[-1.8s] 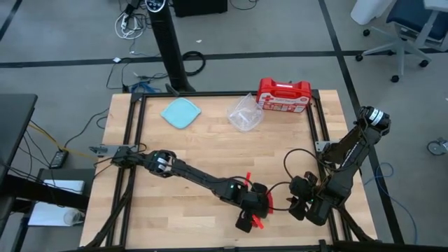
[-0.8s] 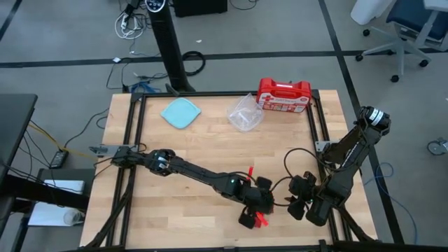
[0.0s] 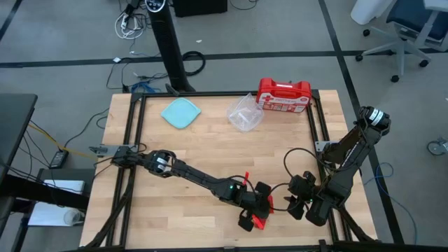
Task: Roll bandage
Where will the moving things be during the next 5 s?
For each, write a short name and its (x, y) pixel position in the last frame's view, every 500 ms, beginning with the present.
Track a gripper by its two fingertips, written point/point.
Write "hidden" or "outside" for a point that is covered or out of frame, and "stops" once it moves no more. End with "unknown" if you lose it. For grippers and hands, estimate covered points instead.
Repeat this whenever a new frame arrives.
robot's left gripper: (267, 209)/(264, 215) (270, 213)/(268, 219) (276, 212)/(274, 218) (278, 198)/(276, 205) (278, 195)/(276, 202) (278, 207)/(276, 214) (272, 183)/(272, 189) (253, 136)/(255, 141) (241, 108)/(244, 113) (234, 113)/(236, 117) (232, 109)/(234, 114)
robot's right gripper: (285, 198)/(289, 191) (285, 198)/(288, 190) (282, 197)/(286, 189) (280, 191)/(284, 183) (282, 190)/(285, 181) (285, 176)/(289, 169) (283, 171)/(287, 163) (275, 159)/(281, 152) (258, 137)/(263, 130) (247, 118)/(252, 112) (243, 110)/(247, 104)

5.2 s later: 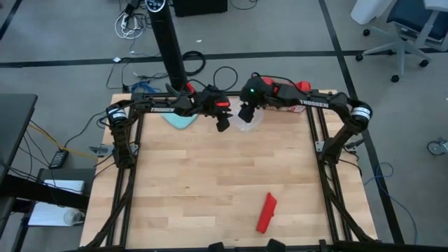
robot's left gripper: (231, 111)/(232, 115) (233, 118)/(234, 123) (239, 115)/(240, 120) (251, 130)/(251, 135) (236, 120)/(237, 125) (223, 111)/(225, 116) stops
robot's right gripper: (241, 107)/(244, 100) (245, 104)/(246, 96) (245, 103)/(246, 96) (247, 101)/(248, 93) (248, 106)/(249, 99) (253, 117)/(253, 110) (256, 118)/(256, 110) (255, 118)/(254, 111) stops

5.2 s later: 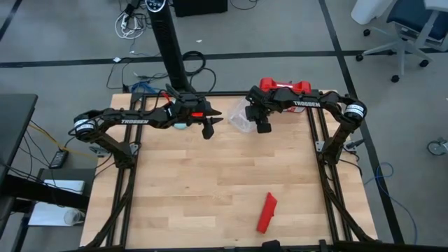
clear plastic bag: (244, 113) (244, 114) (242, 113) (242, 108) (233, 119) (232, 144) (229, 167) (227, 176) (224, 175) stops
robot's left gripper: (221, 114)/(223, 119) (221, 114)/(223, 119) (221, 114)/(223, 119) (218, 109)/(220, 114) (212, 111)/(213, 117) (210, 127)/(211, 132) (208, 148)/(209, 154) (205, 159)/(206, 164) (206, 158)/(207, 164) (206, 169)/(206, 175) (207, 167)/(208, 173)
robot's right gripper: (255, 120)/(254, 114) (255, 118)/(255, 118) (250, 111)/(250, 111) (244, 104)/(244, 104) (241, 119)/(241, 119) (240, 147)/(240, 147) (236, 174)/(236, 174) (241, 180)/(241, 180) (246, 182)/(245, 174) (232, 182)/(230, 174) (236, 183)/(234, 176)

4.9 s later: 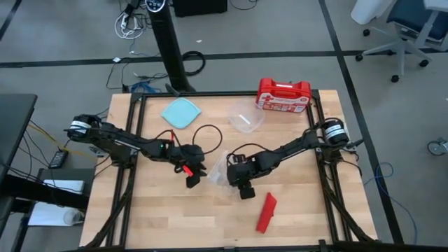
clear plastic bag: (224, 174) (223, 172) (223, 172) (223, 172) (224, 171) (225, 169) (226, 169) (227, 169) (229, 165) (229, 153) (231, 148)
robot's left gripper: (206, 169)/(207, 175) (209, 161)/(211, 166) (213, 161)/(215, 166) (214, 161)/(216, 165) (214, 164)/(216, 169) (213, 170)/(214, 175) (213, 171)/(214, 175) (213, 170)/(214, 175) (214, 170)/(215, 175) (222, 151)/(222, 156) (215, 136)/(215, 141)
robot's right gripper: (236, 184)/(235, 176) (233, 180)/(230, 172) (231, 180)/(229, 172) (228, 177)/(226, 170) (236, 170)/(235, 163) (239, 161)/(242, 155) (244, 165)/(247, 160) (244, 169)/(246, 164) (246, 166)/(246, 166) (245, 148)/(245, 148) (247, 145)/(247, 145)

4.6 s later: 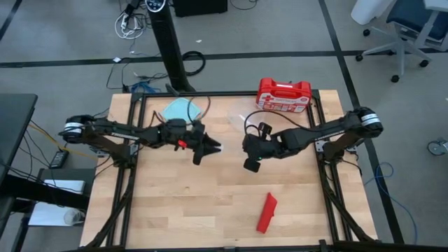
clear plastic bag: (230, 150) (231, 148) (231, 145) (230, 141) (230, 139) (229, 136) (224, 140) (218, 145) (214, 149) (215, 149) (220, 149)
robot's left gripper: (221, 145)/(221, 150) (214, 135)/(214, 141) (214, 144)/(213, 150) (213, 142)/(212, 149) (213, 140)/(213, 146) (213, 141)/(213, 141) (206, 150)/(206, 151) (200, 151)/(200, 152) (200, 155)/(200, 155) (201, 154)/(201, 155) (206, 145)/(206, 153)
robot's right gripper: (246, 145)/(246, 145) (249, 145)/(249, 145) (251, 141)/(251, 141) (252, 137)/(252, 137) (249, 138)/(249, 138) (247, 145)/(248, 143) (249, 151)/(250, 145) (237, 147)/(239, 138) (219, 151)/(221, 139) (214, 147)/(214, 146) (217, 148)/(217, 147)

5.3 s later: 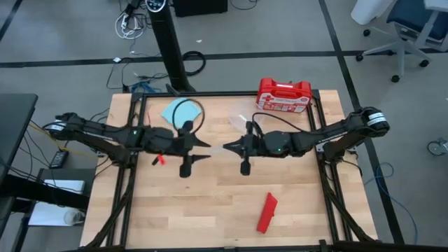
clear plastic bag: (224, 150) (228, 150) (231, 150) (230, 151) (229, 152) (227, 153) (224, 155) (222, 157) (219, 159) (215, 164) (214, 166)
robot's left gripper: (211, 145)/(210, 155) (209, 139)/(211, 148) (209, 144)/(210, 152) (210, 143)/(212, 151) (212, 146)/(213, 150) (213, 148)/(213, 148) (209, 146)/(209, 146) (207, 149)/(207, 149) (207, 149)/(207, 149) (206, 153)/(206, 153) (206, 153)/(206, 153)
robot's right gripper: (223, 147)/(223, 146) (235, 146)/(235, 146) (237, 143)/(237, 143) (234, 145)/(234, 145) (233, 146)/(233, 146) (232, 148)/(232, 146) (240, 143)/(241, 137) (243, 143)/(245, 137) (230, 162)/(229, 151) (221, 172)/(218, 158) (219, 173)/(216, 159)

